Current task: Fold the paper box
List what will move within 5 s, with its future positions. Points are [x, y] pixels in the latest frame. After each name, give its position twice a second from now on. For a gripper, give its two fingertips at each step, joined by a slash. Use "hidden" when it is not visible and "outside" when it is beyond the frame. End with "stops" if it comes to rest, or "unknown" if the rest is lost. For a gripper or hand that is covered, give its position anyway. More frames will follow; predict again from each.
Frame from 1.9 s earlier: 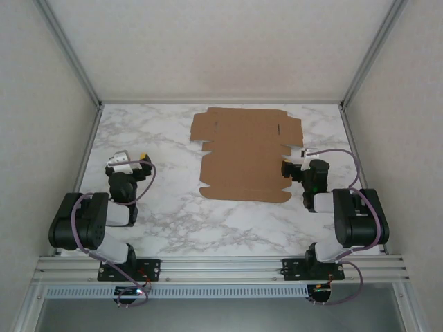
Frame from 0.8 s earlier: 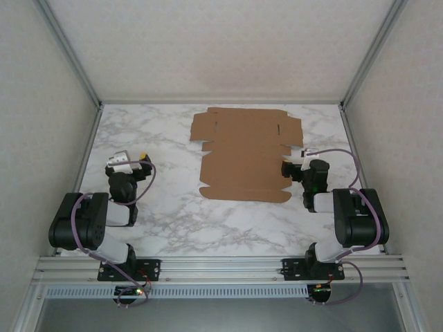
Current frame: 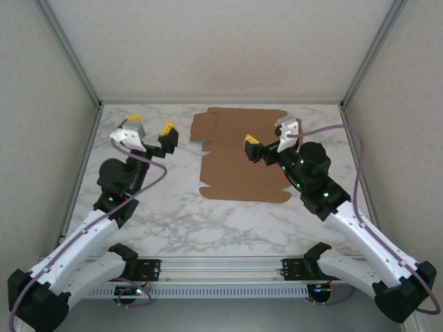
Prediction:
brown cardboard box blank: [246, 154] [246, 154] [246, 154] [246, 158] [246, 172] [246, 172] [245, 172] [247, 171] [250, 168] [252, 165] [254, 163]
robot's left gripper: [140, 115]/[169, 120] [150, 145]/[172, 136] [172, 159]/[190, 151] [162, 158]/[180, 148] [177, 160]/[194, 149] [214, 137]/[222, 133] [214, 149]/[222, 146] [216, 150]/[220, 148] stops
robot's right gripper: [249, 135]/[275, 125] [256, 140]/[282, 144] [239, 171]/[249, 170] [240, 188]/[246, 188] [242, 197]/[244, 197] [277, 156]/[287, 165] [291, 153]/[296, 167] [291, 150]/[294, 164] [292, 144]/[293, 156] [291, 144]/[293, 148] [293, 143]/[294, 144]

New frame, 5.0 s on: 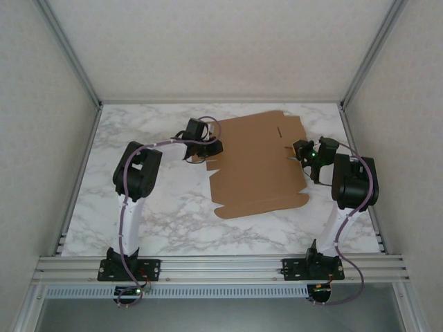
brown cardboard box blank: [254, 163] [261, 158] [322, 124] [264, 95] [253, 154] [252, 154] [234, 163] [222, 171] stops
robot's left gripper: [220, 150]/[222, 149] [212, 147]/[223, 142] [191, 122]/[205, 116] [158, 110]/[175, 101] [149, 112]/[167, 103] [156, 127]/[173, 119] [146, 126]/[163, 116] [156, 131]/[172, 121] [168, 125]/[182, 116] [153, 134]/[165, 125] [166, 136]/[173, 129]
robot's right gripper: [293, 143]/[294, 144] [299, 133]/[299, 134] [341, 90]/[341, 90] [254, 96]/[255, 96] [179, 173]/[198, 166] [263, 158]/[263, 158] [247, 178]/[247, 178] [228, 180]/[230, 180] [237, 184]/[237, 184] [239, 189]/[239, 189] [239, 189]/[239, 189]

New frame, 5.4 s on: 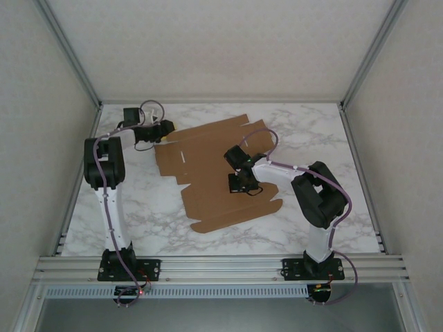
brown cardboard box blank: [221, 172] [221, 172] [220, 171] [219, 172] [221, 176] [226, 179] [225, 180] [225, 182] [227, 185] [229, 188] [231, 190]
robot's left gripper: [172, 134]/[177, 129] [175, 134]/[181, 129] [177, 134]/[183, 129] [178, 136]/[178, 136] [181, 135]/[181, 135] [187, 130]/[188, 130] [188, 129]/[189, 129] [189, 130]/[190, 130] [181, 121]/[189, 124] [192, 113]/[198, 113] [233, 181]/[236, 181]
robot's right gripper: [238, 189]/[238, 189] [238, 189]/[238, 189] [237, 188]/[237, 188] [237, 188]/[237, 188] [232, 169]/[247, 170] [226, 117]/[238, 128] [233, 120]/[240, 135] [236, 125]/[239, 132] [239, 124]/[240, 128] [238, 113]/[247, 124] [243, 139]/[249, 140]

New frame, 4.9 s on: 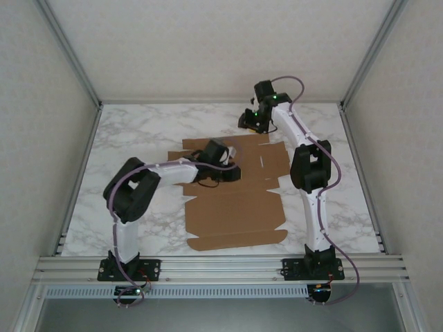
brown cardboard box blank: [231, 191] [222, 179] [213, 166] [211, 161] [212, 162] [212, 162] [211, 162] [209, 162] [213, 161] [210, 160] [201, 159]
robot's left gripper: [236, 175]/[239, 175] [223, 171]/[226, 170] [213, 157]/[216, 156] [204, 153]/[208, 151] [194, 153]/[197, 152] [195, 154]/[197, 153] stops
robot's right gripper: [241, 128]/[249, 130] [247, 152]/[252, 153] [250, 170]/[253, 170] [244, 168]/[257, 171] [258, 144]/[270, 149] [256, 152]/[262, 155] [257, 154]/[257, 154] [249, 154]/[250, 154] [258, 154]/[259, 154] [253, 143]/[254, 143] [229, 134]/[230, 135]

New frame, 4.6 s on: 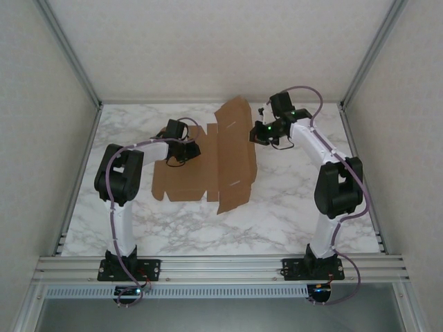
brown cardboard box blank: [208, 159] [199, 159] [194, 158] [191, 158] [191, 158] [193, 158] [195, 158] [197, 158] [200, 158] [202, 158] [207, 157]
robot's right gripper: [250, 140]/[251, 141] [221, 133]/[224, 134] [196, 130]/[213, 136] [190, 134]/[203, 143] [189, 134]/[200, 143] [212, 129]/[226, 139] [213, 132]/[228, 141] [215, 131]/[228, 137] [217, 128]/[230, 133] [236, 136]/[240, 137] [244, 137]/[244, 136]

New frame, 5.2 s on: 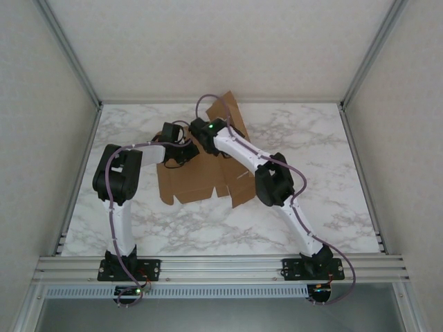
brown cardboard box blank: [208, 156] [206, 155] [204, 156] [202, 157] [201, 159] [200, 160] [200, 160] [200, 160] [202, 162] [199, 170] [200, 165]
robot's left gripper: [198, 154]/[199, 153] [202, 154]/[206, 151] [194, 123]/[197, 118] [199, 115]/[202, 109] [203, 108]/[205, 102] [202, 110]/[206, 104] [201, 115]/[206, 109] [206, 113]/[209, 109] [207, 118]/[209, 115] [206, 121]/[206, 120] [207, 120]/[207, 120]
robot's right gripper: [242, 138]/[242, 137] [229, 127]/[230, 126] [223, 123]/[224, 122] [222, 126]/[223, 124] [221, 129]/[222, 127] [220, 129]/[222, 127] [218, 130]/[219, 128] [215, 132]/[216, 130] [242, 104]/[258, 100] [241, 124]/[256, 123] [227, 135]/[247, 136]

